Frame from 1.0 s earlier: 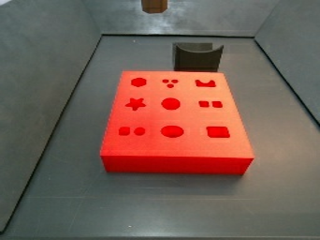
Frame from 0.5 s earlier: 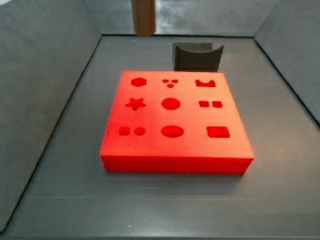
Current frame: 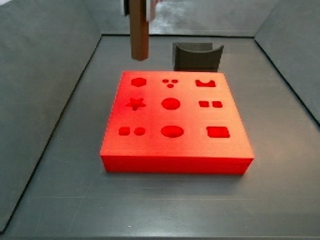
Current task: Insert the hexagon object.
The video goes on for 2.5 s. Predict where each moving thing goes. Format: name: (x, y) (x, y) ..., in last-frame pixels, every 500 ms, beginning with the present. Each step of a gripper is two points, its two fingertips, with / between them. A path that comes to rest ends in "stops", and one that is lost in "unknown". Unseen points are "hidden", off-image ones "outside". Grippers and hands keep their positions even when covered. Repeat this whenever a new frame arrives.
brown hexagonal peg: (139, 28) (130, 43) (125, 45) (134, 59) (137, 61) (139, 63)
gripper: (149, 20)/(128, 15) (139, 38)/(122, 33) (132, 40)/(116, 37) (142, 53)/(126, 49) (145, 56)/(129, 52) (143, 62)/(128, 58)

